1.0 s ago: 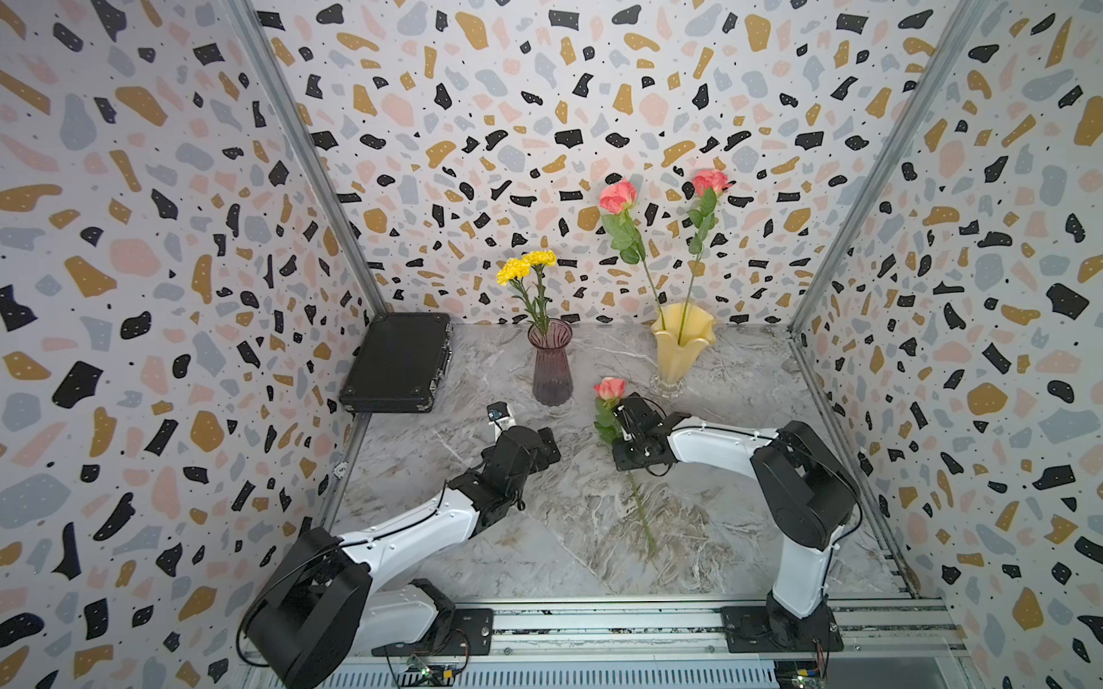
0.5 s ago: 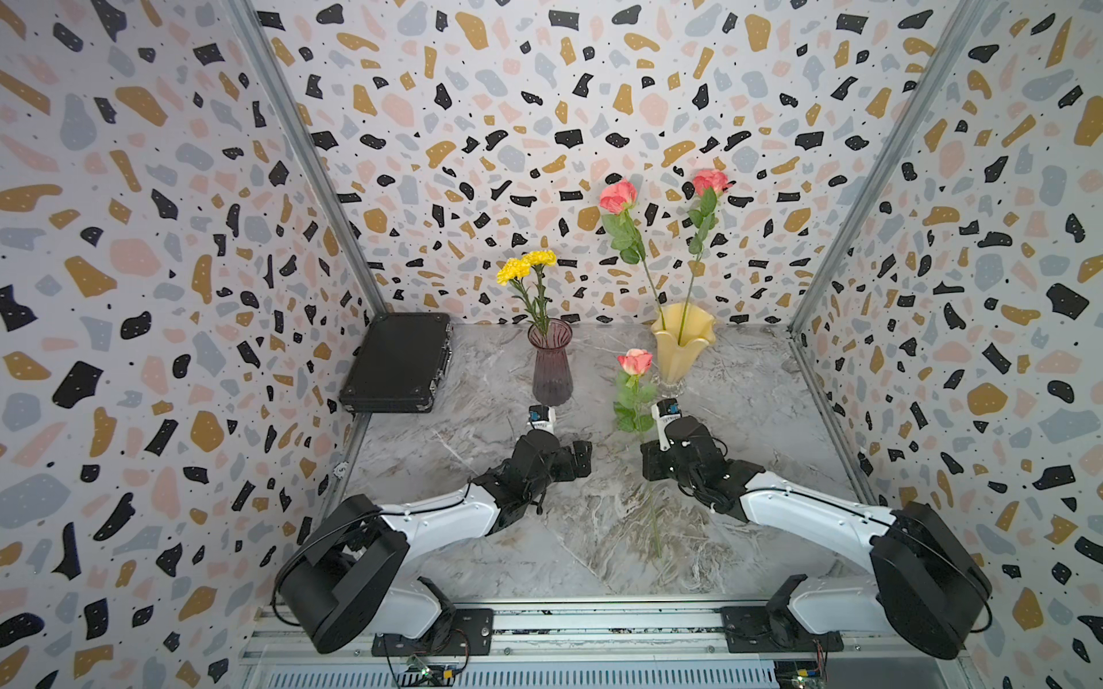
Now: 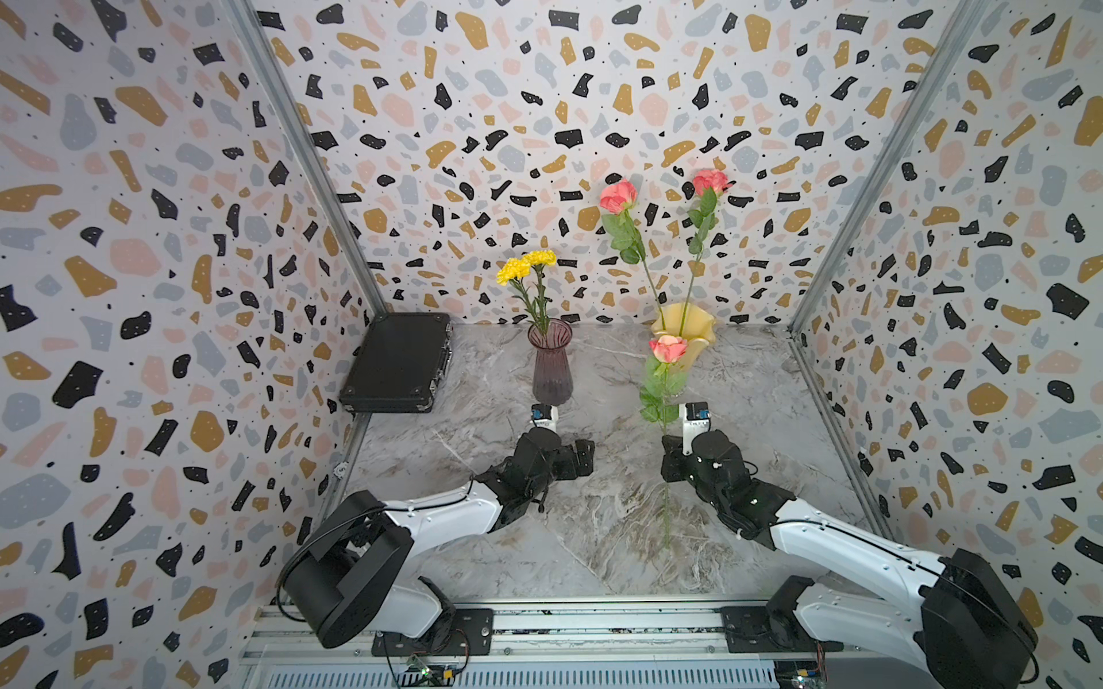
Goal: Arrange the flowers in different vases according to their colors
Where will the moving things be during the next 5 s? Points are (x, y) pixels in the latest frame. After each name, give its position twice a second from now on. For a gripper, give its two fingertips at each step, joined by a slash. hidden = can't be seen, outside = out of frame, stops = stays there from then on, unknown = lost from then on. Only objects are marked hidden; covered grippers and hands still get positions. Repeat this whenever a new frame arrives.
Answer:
pink rose: (665, 431) (689, 415) (727, 314) (761, 222) (735, 243) (720, 295) (733, 307) stops
robot's left gripper: (556, 445)/(593, 443) (514, 439)/(551, 423) (481, 463)/(512, 432) (476, 470)/(505, 437) (477, 472)/(505, 438) (477, 471)/(506, 438) (503, 453)/(537, 430) (567, 442)/(603, 443) (574, 445)/(610, 448) (568, 441)/(605, 444) (552, 434)/(590, 436)
robot's right gripper: (664, 439)/(665, 439) (684, 425)/(686, 425) (704, 333)/(706, 333) (747, 238)/(749, 239) (723, 259)/(724, 260) (710, 277)/(725, 283) (696, 284)/(716, 291) (670, 461)/(694, 459) (678, 429)/(722, 426) (671, 425)/(715, 420) (680, 410)/(723, 394)

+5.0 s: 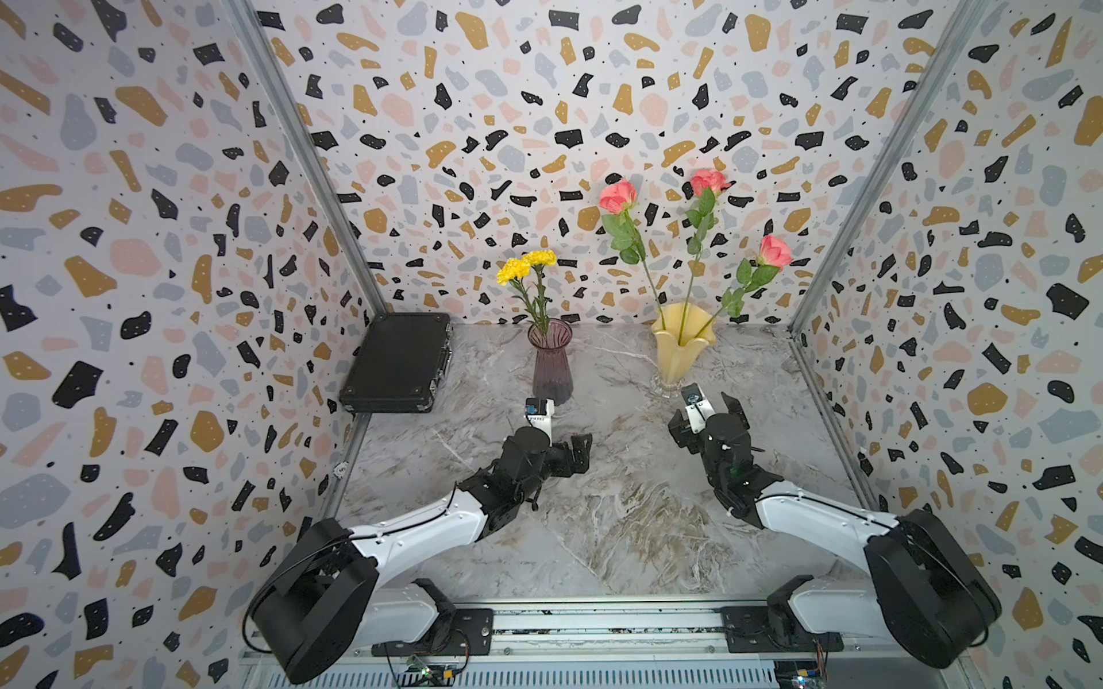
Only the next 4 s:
robot's left gripper: (552, 434)/(590, 436) (548, 434)/(587, 435) (552, 440)/(590, 442) (548, 432)/(588, 436) (506, 425)/(550, 432) (462, 425)/(504, 429) (458, 431)/(501, 437) (452, 427)/(495, 433) (437, 426)/(480, 426)
robot's right gripper: (680, 410)/(723, 394) (709, 420)/(752, 410) (734, 428)/(779, 430) (724, 428)/(768, 428) stops

